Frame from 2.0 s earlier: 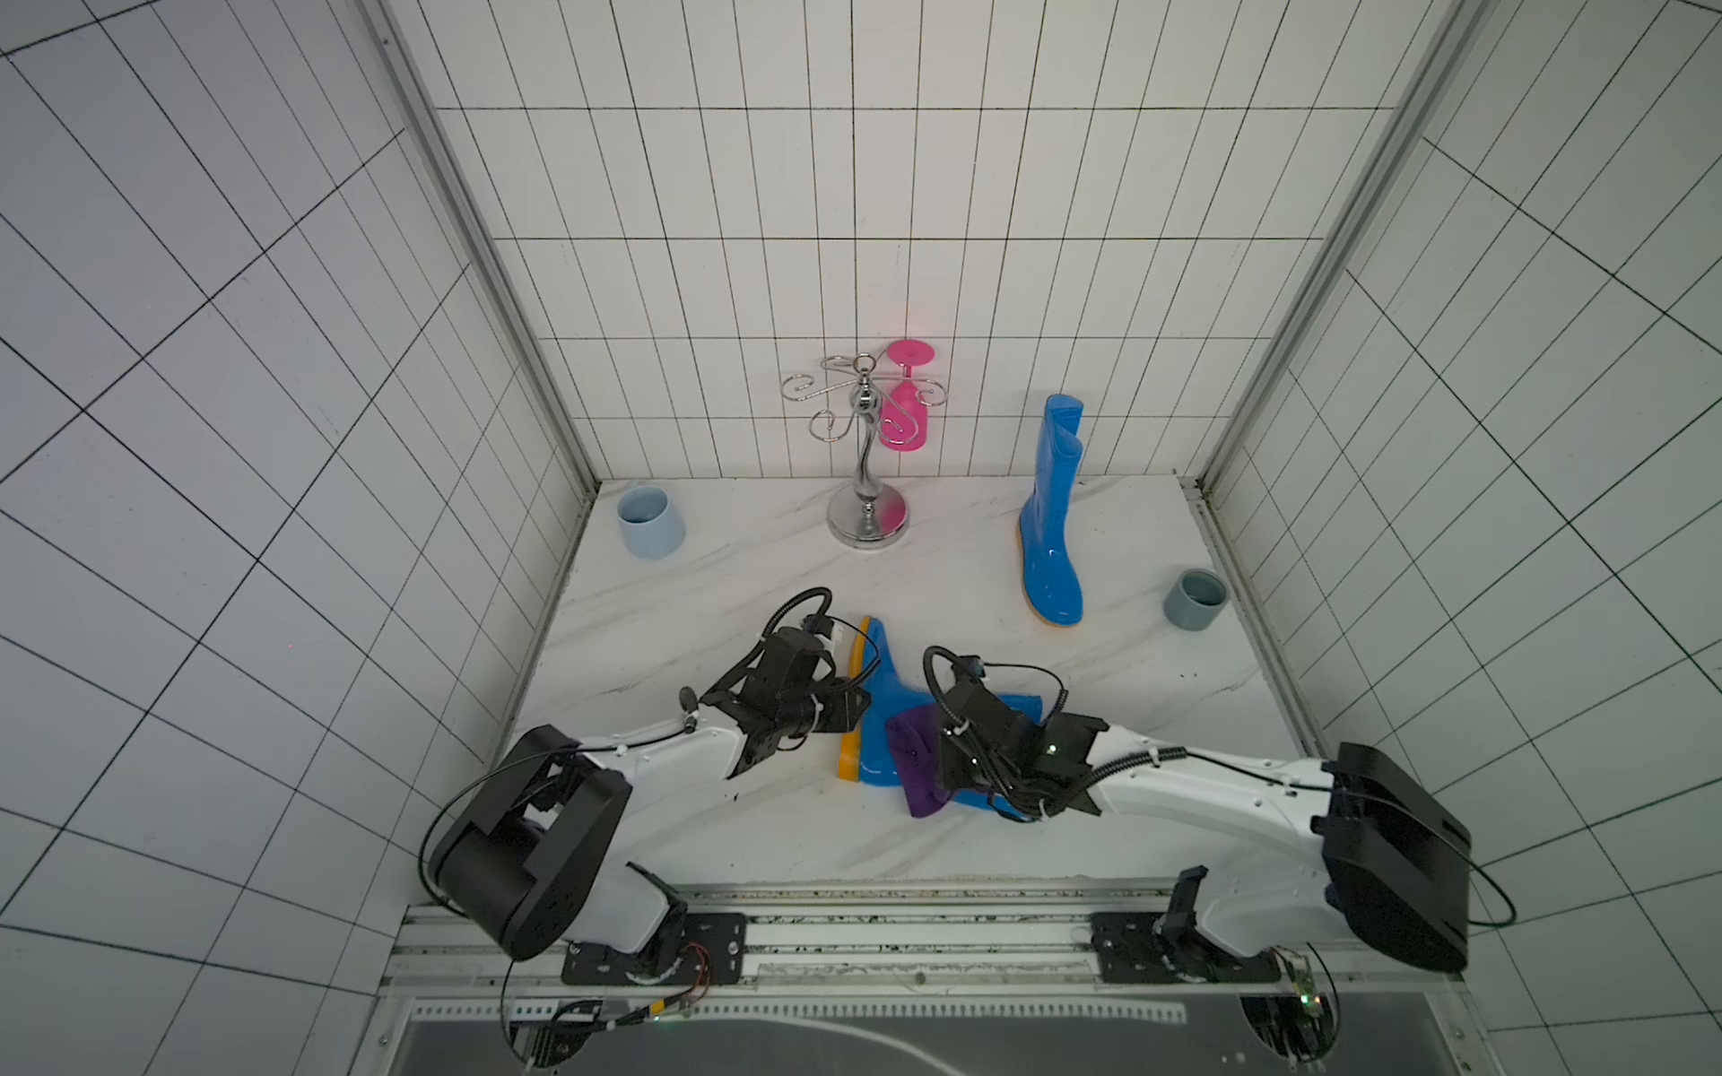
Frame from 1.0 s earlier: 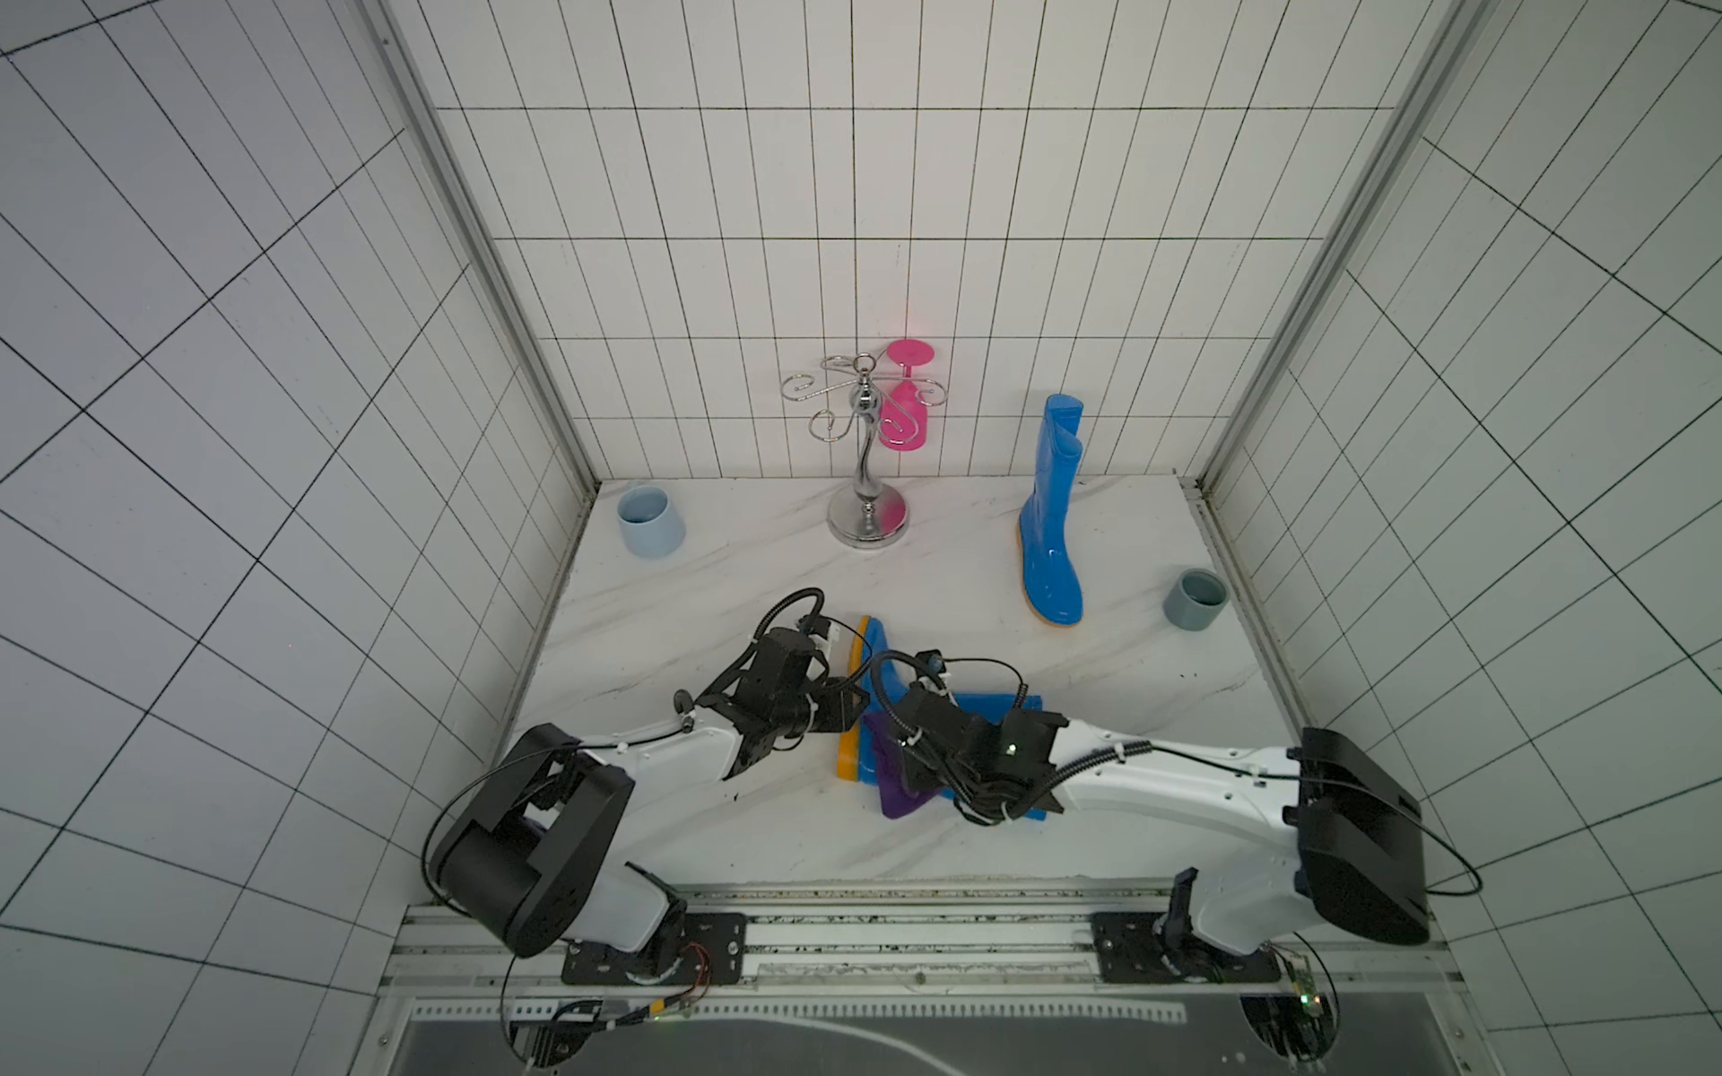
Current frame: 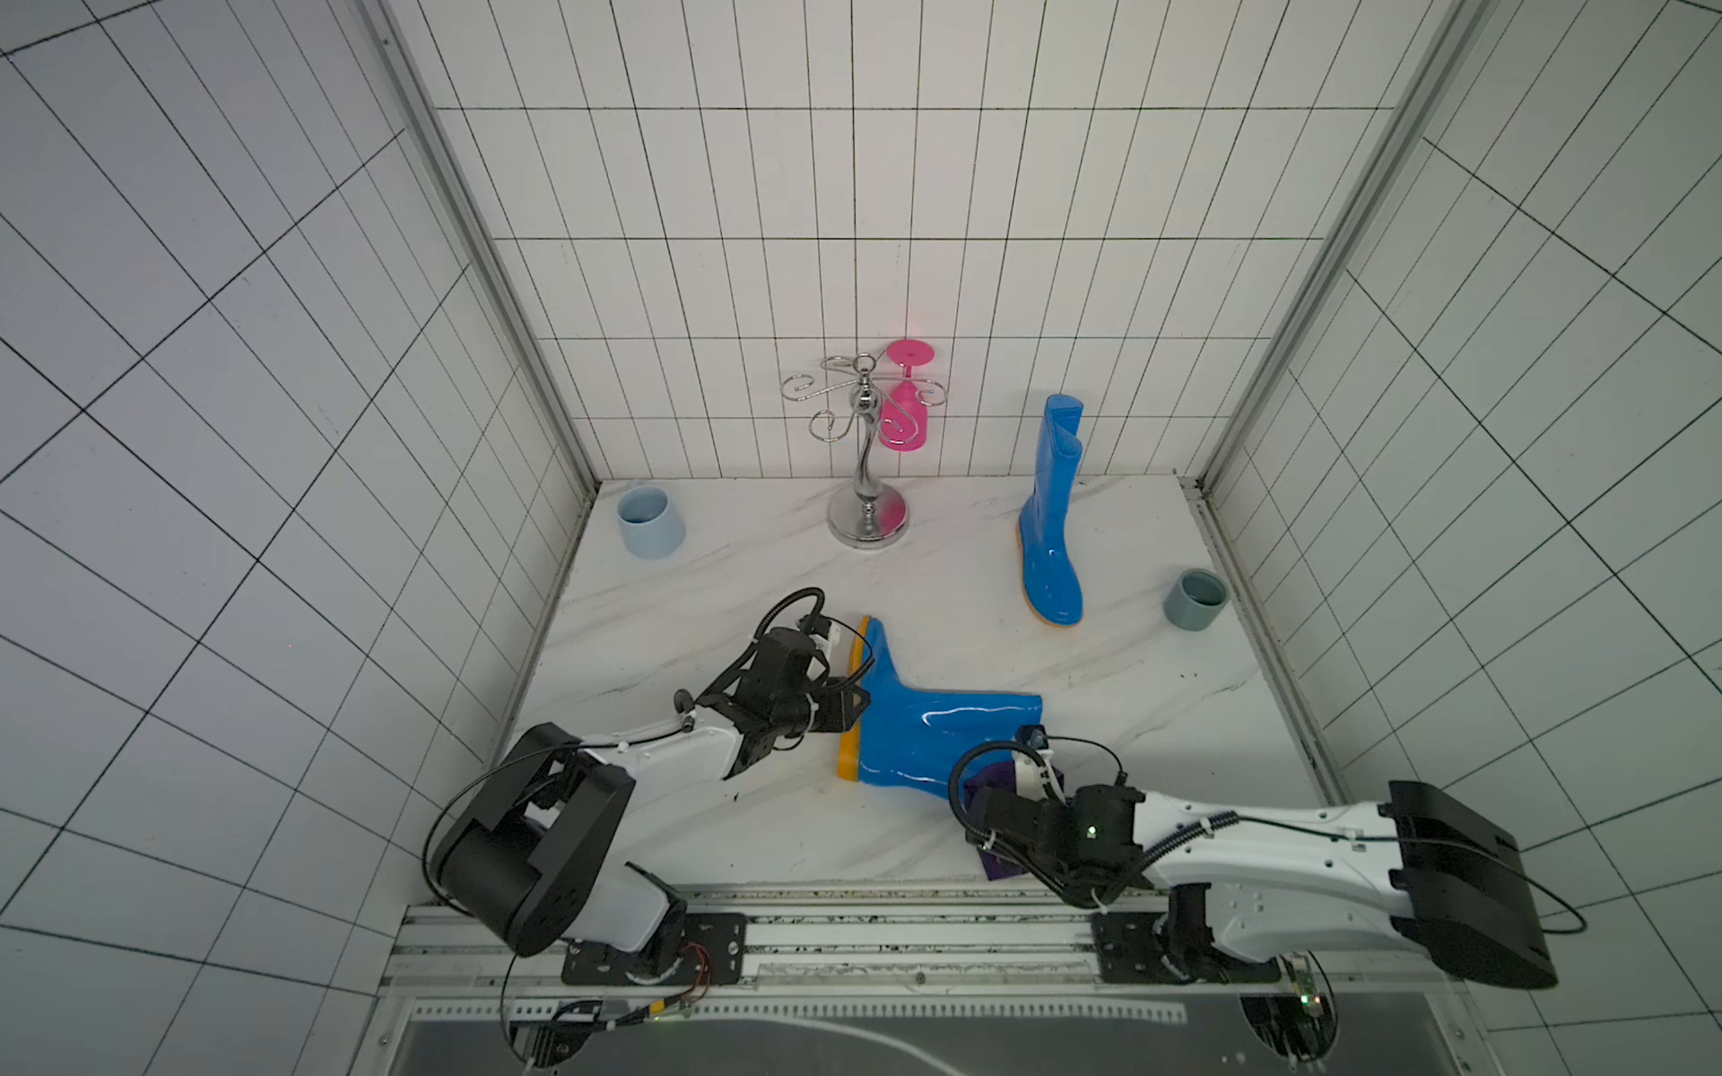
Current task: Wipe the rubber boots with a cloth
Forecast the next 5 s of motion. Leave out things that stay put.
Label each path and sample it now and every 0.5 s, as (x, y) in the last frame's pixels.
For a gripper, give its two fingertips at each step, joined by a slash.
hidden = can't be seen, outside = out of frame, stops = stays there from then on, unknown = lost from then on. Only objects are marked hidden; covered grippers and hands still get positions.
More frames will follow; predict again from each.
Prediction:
purple cloth: (1004, 820) (977, 769) (912, 745) (890, 733) (885, 702) (881, 664) (877, 627) (873, 648) (875, 692) (879, 752) (893, 746)
right gripper: (985, 823)/(987, 812) (969, 775)/(971, 764) (913, 750)/(913, 739) (891, 739)/(891, 728) (886, 709)/(886, 698) (883, 673)/(883, 662) (880, 638)/(880, 627) (880, 664)/(880, 654) (881, 714)/(881, 703) (881, 777)/(883, 766) (905, 758)/(905, 747)

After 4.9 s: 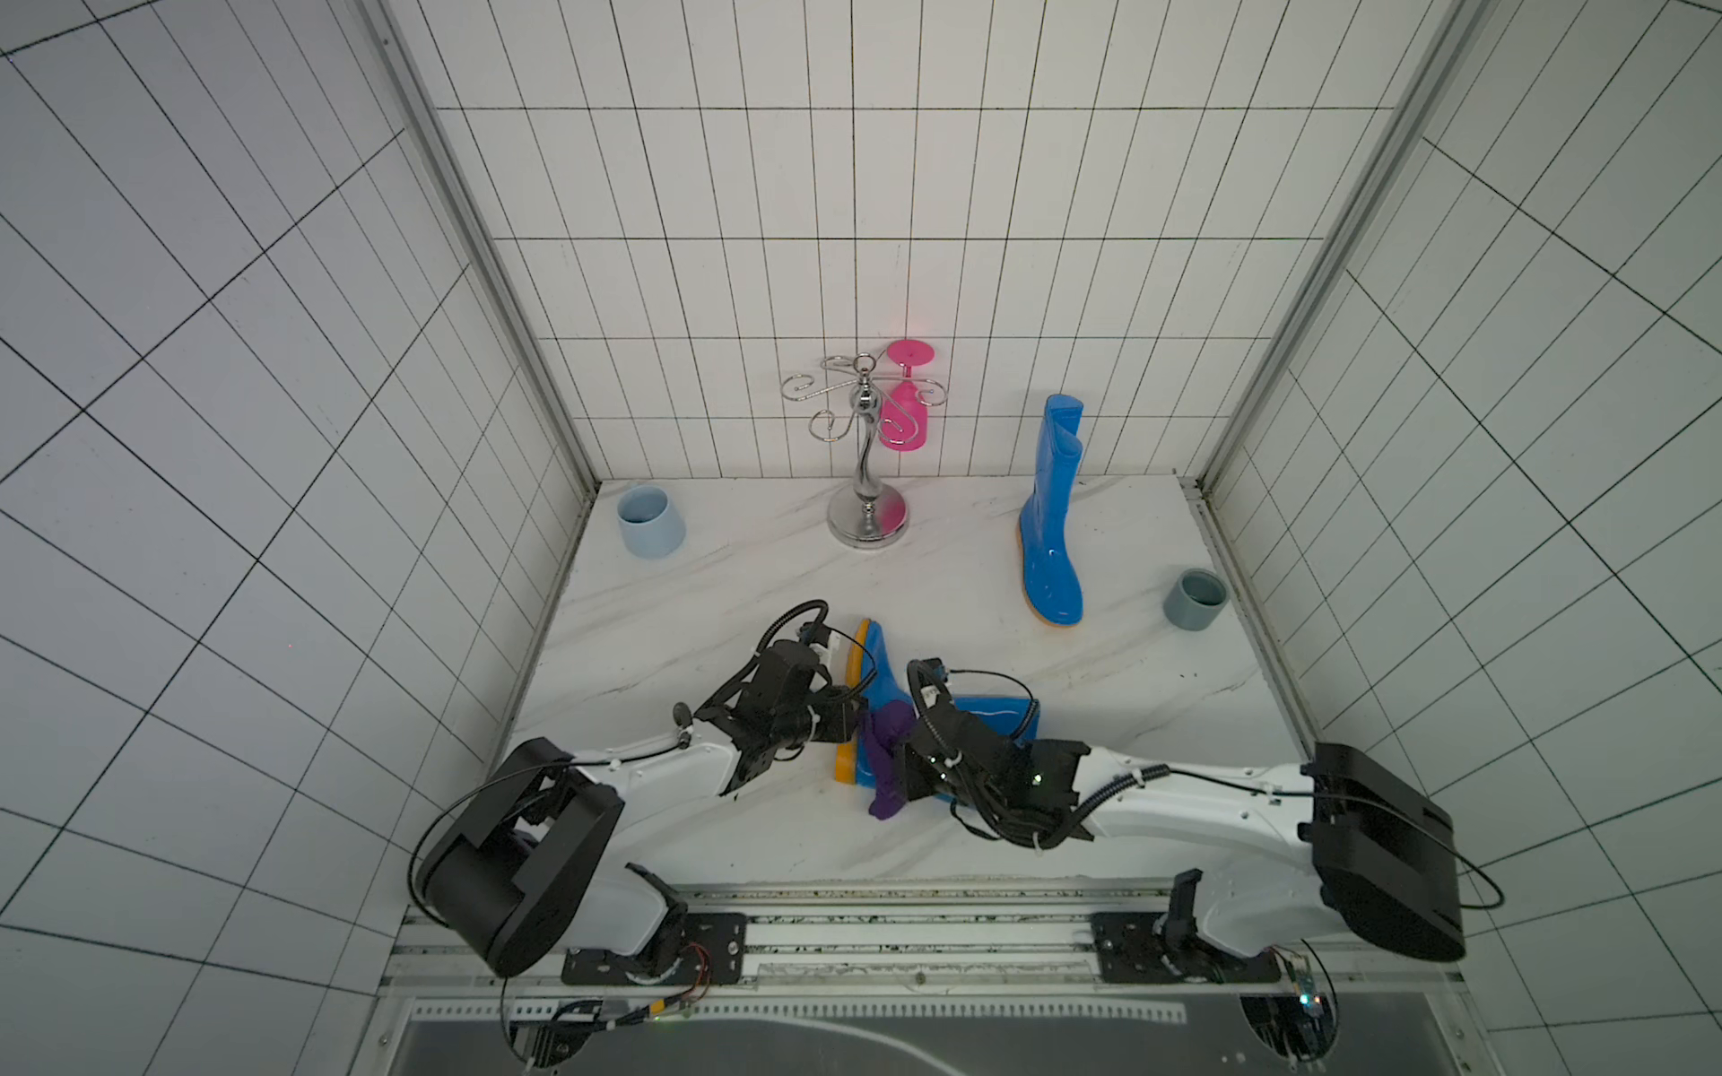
purple cloth: (891, 759) (907, 662) (890, 646) (908, 674) (962, 692) (1054, 703) (1116, 712) (1129, 720) stops
right gripper: (904, 772)/(904, 761) (909, 664)/(909, 654) (893, 650)/(893, 639) (903, 677)/(903, 666) (964, 697)/(964, 686) (1048, 696)/(1048, 686) (1106, 692)/(1109, 681) (1109, 670)/(1121, 650) (1057, 704)/(1066, 685) (1031, 715)/(1041, 701) (1019, 721)/(1028, 712)

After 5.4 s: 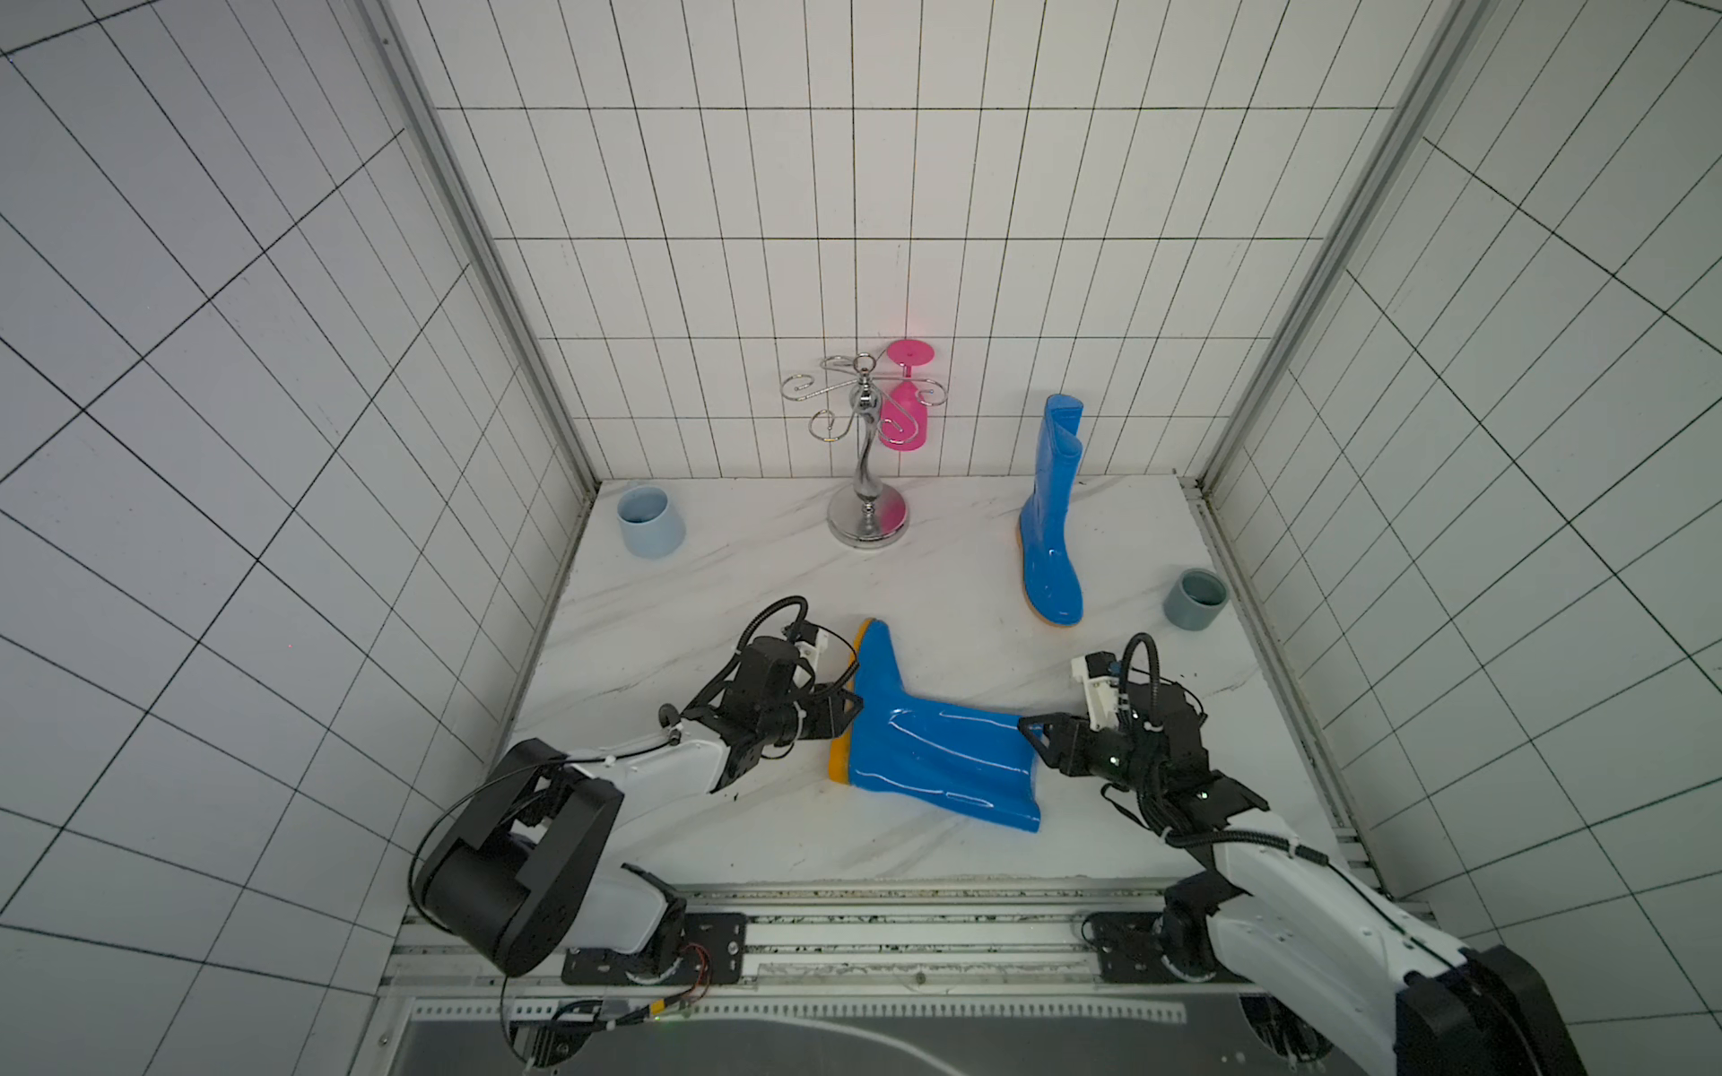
blue rubber boot: (928, 740) (922, 744) (930, 710) (940, 653) (941, 638) (937, 642) (926, 653) (909, 691) (902, 728) (904, 733) (912, 738)
left gripper: (861, 699)/(861, 710) (857, 702)/(857, 712) (836, 702)/(836, 715) (827, 708)/(827, 719) (831, 703)/(831, 714) (843, 669)/(845, 679) (827, 633)/(829, 644) (823, 627)/(826, 638) (850, 684)/(851, 695) (866, 717)/(866, 728) (885, 727)/(885, 738)
right gripper: (1017, 726)/(1025, 718) (1019, 731)/(1023, 722) (1002, 663)/(1005, 655) (968, 590)/(971, 582) (948, 571)/(951, 563) (941, 575)/(943, 567) (913, 598)/(917, 590) (893, 643)/(899, 635) (889, 662)/(895, 654) (899, 652)/(903, 642) (934, 639)/(939, 629)

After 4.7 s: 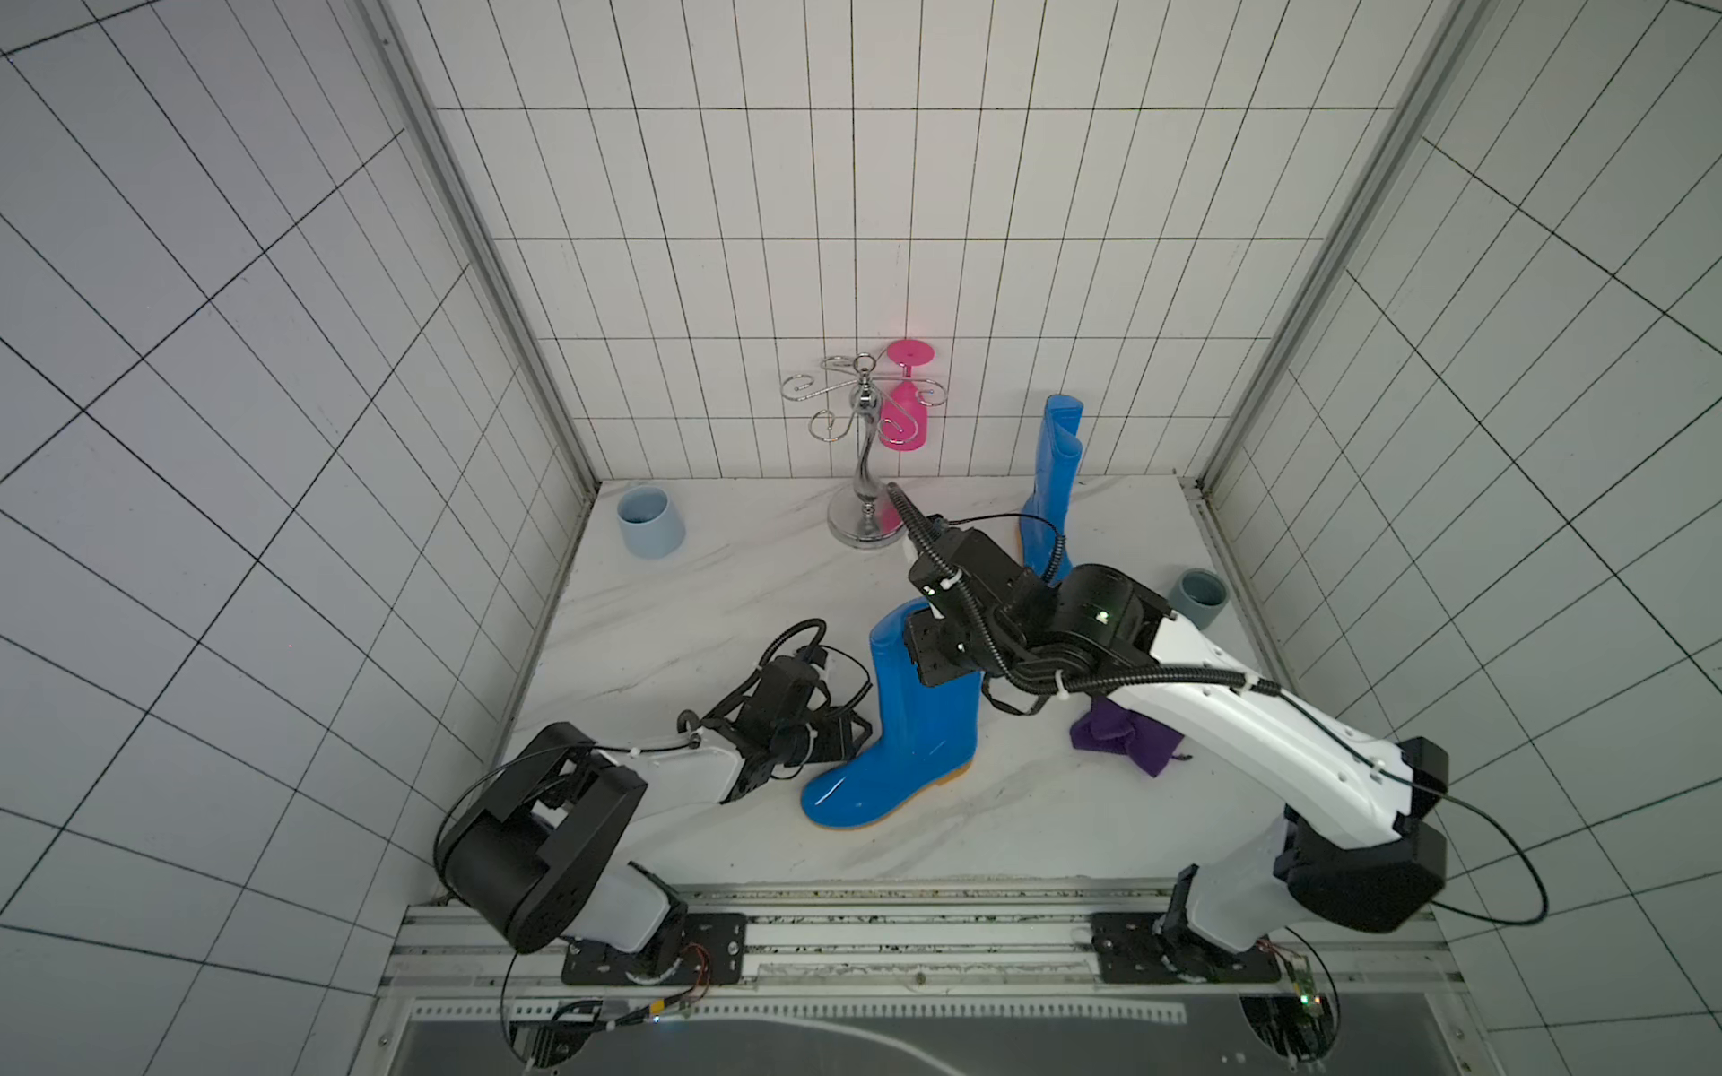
blue rubber boot: (907, 726) (915, 745) (911, 749) (909, 751) (909, 751) (911, 747) (913, 746) (921, 738) (955, 689) (982, 636) (990, 593)
left gripper: (869, 724)/(869, 734) (896, 729)/(896, 740) (896, 729)/(896, 740) (896, 729)/(896, 740) (896, 729)/(896, 740) (896, 731)/(896, 742) (897, 732)/(897, 742) (900, 731)/(900, 742) (909, 730)/(907, 738) stops
right gripper: (907, 640)/(909, 629) (952, 638)/(958, 629) (952, 653)/(958, 643) (949, 657)/(955, 646) (944, 654)/(950, 643) (941, 643)/(946, 634) (943, 640)/(949, 632) (955, 632)/(960, 624) (980, 580)/(985, 572) (1008, 527)/(1013, 519) (1020, 491)/(1025, 483)

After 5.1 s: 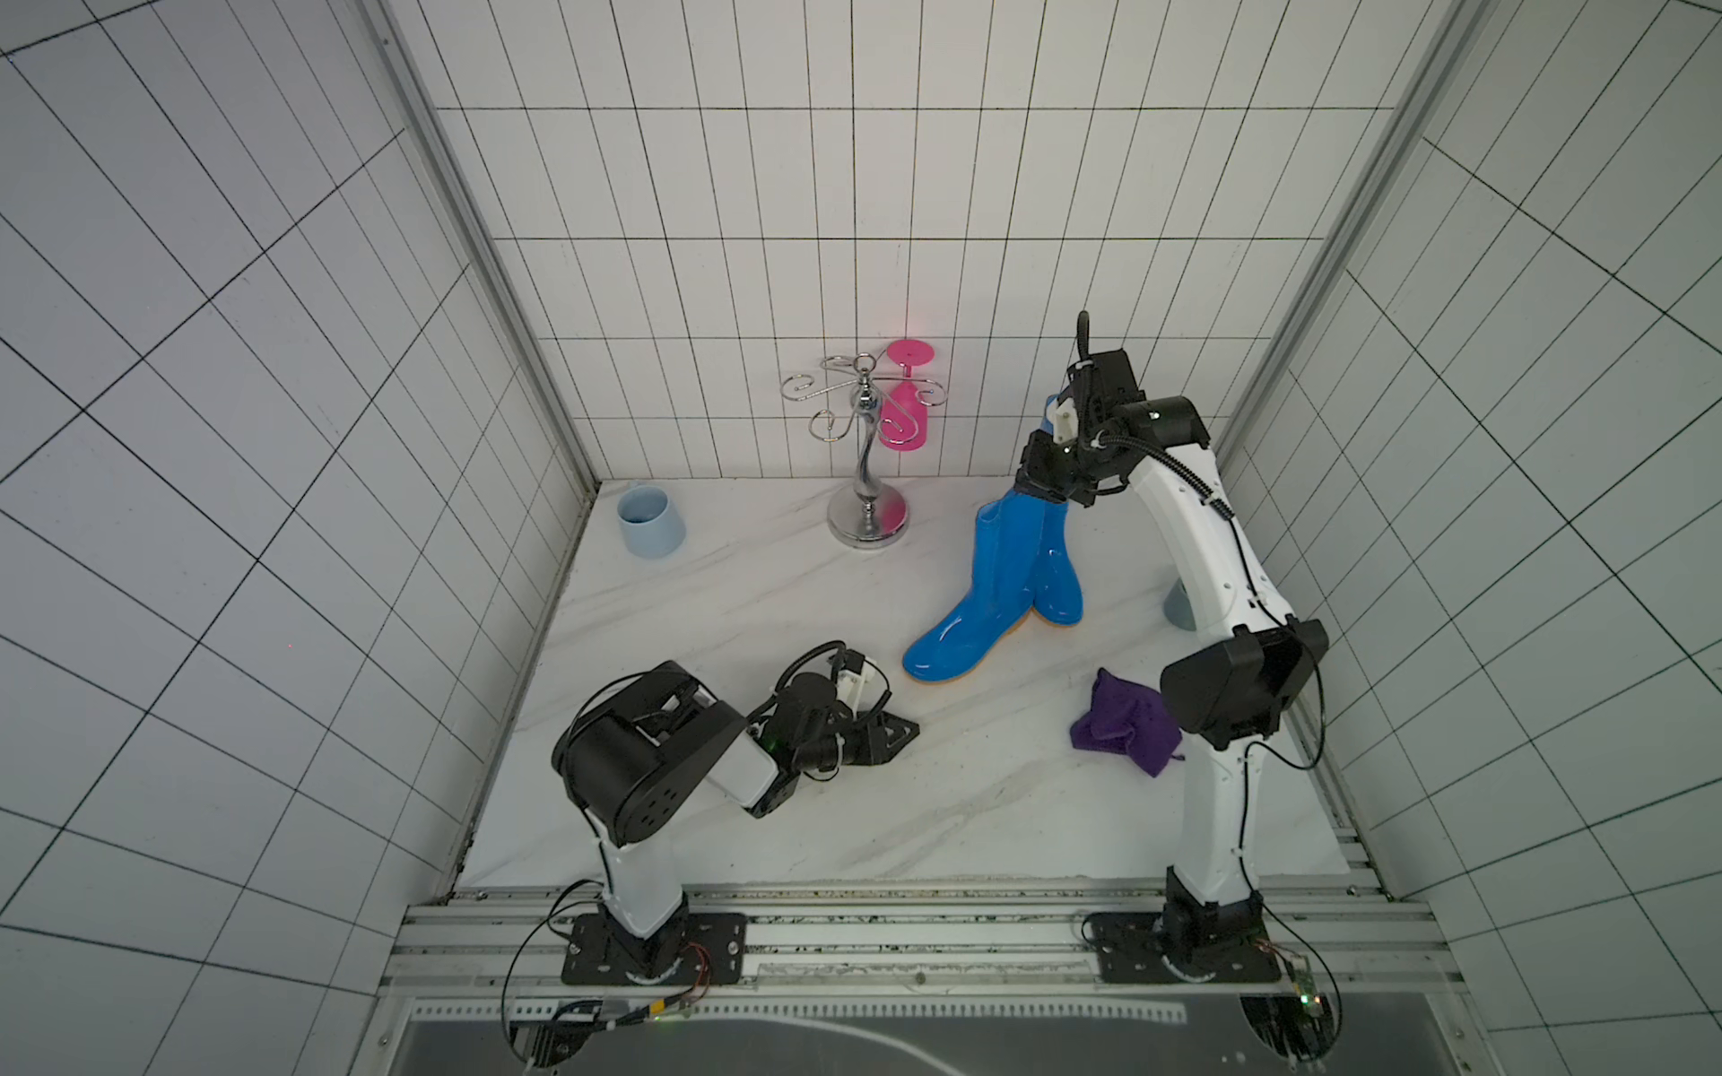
left gripper: (920, 724)/(917, 734) (902, 697)/(899, 706) (923, 653)/(920, 664) (944, 652)/(941, 663) (959, 656)/(956, 667) (942, 645)/(940, 656) (858, 610)/(867, 617) (756, 608)/(795, 600) (710, 623)/(764, 623) (667, 620)/(735, 618) (646, 607)/(721, 598)
right gripper: (1020, 484)/(1025, 476) (1015, 487)/(1021, 479) (1000, 485)/(1005, 477) (991, 481)/(996, 473) (994, 475)/(1003, 461) (1011, 458)/(1032, 431) (1068, 482)/(1090, 469) (1109, 595)/(1145, 594) (1117, 619)/(1175, 617) (1115, 628)/(1183, 629) (1123, 627)/(1193, 629)

